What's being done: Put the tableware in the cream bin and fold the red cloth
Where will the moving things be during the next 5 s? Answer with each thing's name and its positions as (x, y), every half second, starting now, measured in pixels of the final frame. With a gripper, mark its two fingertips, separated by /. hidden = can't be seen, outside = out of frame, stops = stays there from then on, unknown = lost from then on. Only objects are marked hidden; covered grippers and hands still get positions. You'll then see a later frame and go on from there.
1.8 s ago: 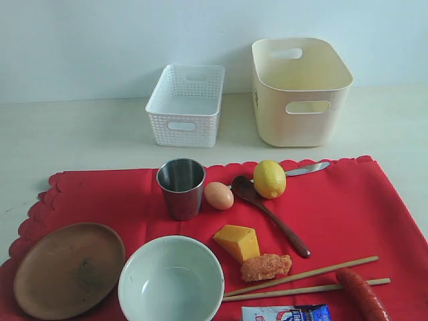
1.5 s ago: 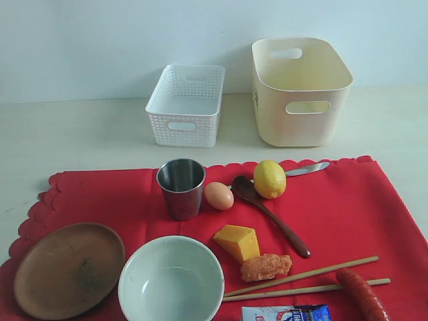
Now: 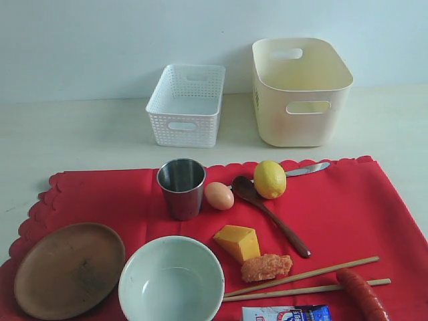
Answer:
robot's right gripper: outside outside outside outside (420, 106)/(421, 106) (334, 149)/(364, 149) (293, 177)/(329, 166) (280, 141)/(316, 129) (250, 156)/(283, 141) (253, 177)/(285, 164) (253, 186)/(281, 174)

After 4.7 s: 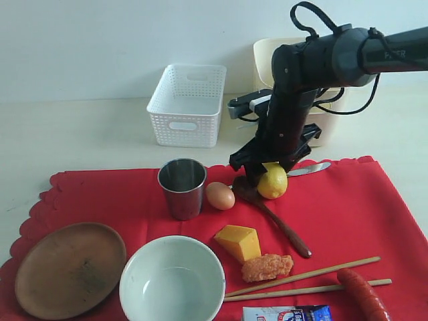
yellow lemon: (272, 181) (272, 168) (205, 88) (202, 68) (203, 83) (205, 95) (211, 104) (217, 114) (219, 121) stops
white perforated basket: (186, 107) (186, 107) (186, 107) (186, 107) (186, 107) (189, 105) (197, 107) (203, 112) stops
robot's right gripper: (251, 182)/(282, 169) (252, 176)/(279, 164) (184, 90)/(211, 82) (184, 71)/(206, 60) (188, 87)/(207, 77) (192, 103)/(209, 92) (195, 114)/(210, 101) (208, 102)/(227, 83) (207, 66)/(228, 53) (237, 50)/(266, 43) (242, 129)/(262, 114)

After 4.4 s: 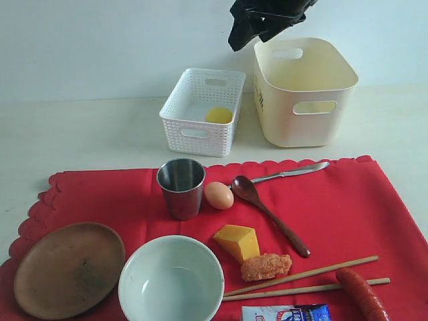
brown egg: (219, 196) (219, 196) (219, 196) (219, 195) (219, 192) (218, 171) (228, 108) (217, 37) hidden hidden hidden
dark wooden spoon: (270, 215) (270, 215) (270, 215) (261, 214) (255, 213) stops
robot's right gripper: (233, 45)/(261, 38) (246, 113)/(270, 100) (219, 183)/(226, 157) (215, 201)/(226, 174) (212, 205)/(223, 185) (208, 189)/(220, 170) (223, 133)/(237, 112) (206, 56)/(228, 38) (187, 54)/(209, 42) (206, 91)/(226, 81) (203, 107)/(220, 97)

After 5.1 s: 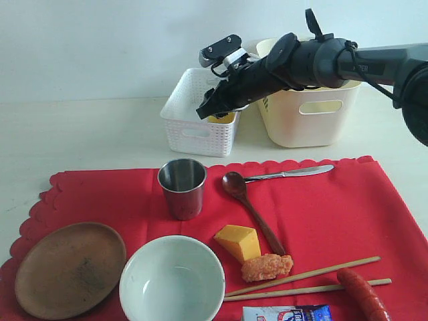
brown egg: hidden (193, 128) (197, 119) stops
yellow cheese wedge: (238, 243) (238, 243) (238, 243) (238, 243) (238, 243) (238, 243) (238, 242) (238, 240) (238, 238) (234, 211) (221, 159)
robot's right gripper: (202, 110)/(220, 99) (198, 103)/(220, 89) (200, 68)/(226, 54) (223, 107)/(249, 97) (221, 164)/(248, 145) (227, 208)/(253, 184) (235, 237)/(261, 210) (231, 248)/(257, 222) (236, 250)/(253, 234) (232, 232)/(250, 216) (226, 181)/(245, 164)

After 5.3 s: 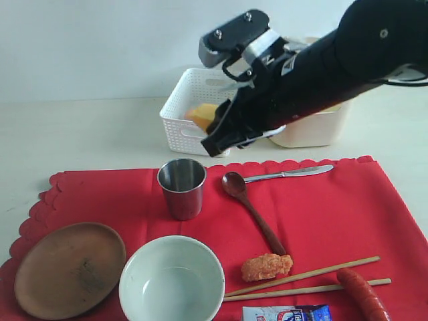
yellow cheese wedge: (209, 121) (198, 70) (205, 69) (210, 85) (211, 104) (209, 116) (204, 123) (200, 130) stops
robot's right gripper: (209, 135)/(229, 119) (182, 76)/(203, 63) (204, 71)/(223, 64) (202, 100)/(219, 94) (203, 117)/(220, 111) (200, 107)/(224, 98) (213, 70)/(240, 60) (251, 108)/(277, 96) (301, 177)/(332, 164) (331, 265)/(365, 253) (352, 284)/(388, 273)

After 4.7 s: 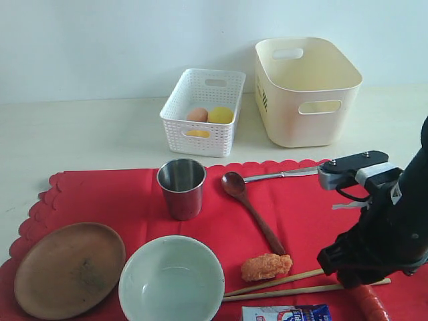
red sausage: (365, 297) (365, 297) (377, 289) (397, 275) (368, 237) (310, 136) (245, 82) (220, 94) (210, 107) (212, 120) (212, 122)
robot's right gripper: (342, 282)/(377, 270) (353, 298)/(389, 287) (361, 314)/(385, 305) (384, 286)/(408, 275) (356, 251)/(380, 242) (298, 149)/(320, 142) (234, 91)/(253, 86) (200, 97)/(216, 93) (202, 109)/(217, 103) (201, 95)/(231, 81) (208, 69)/(239, 59)

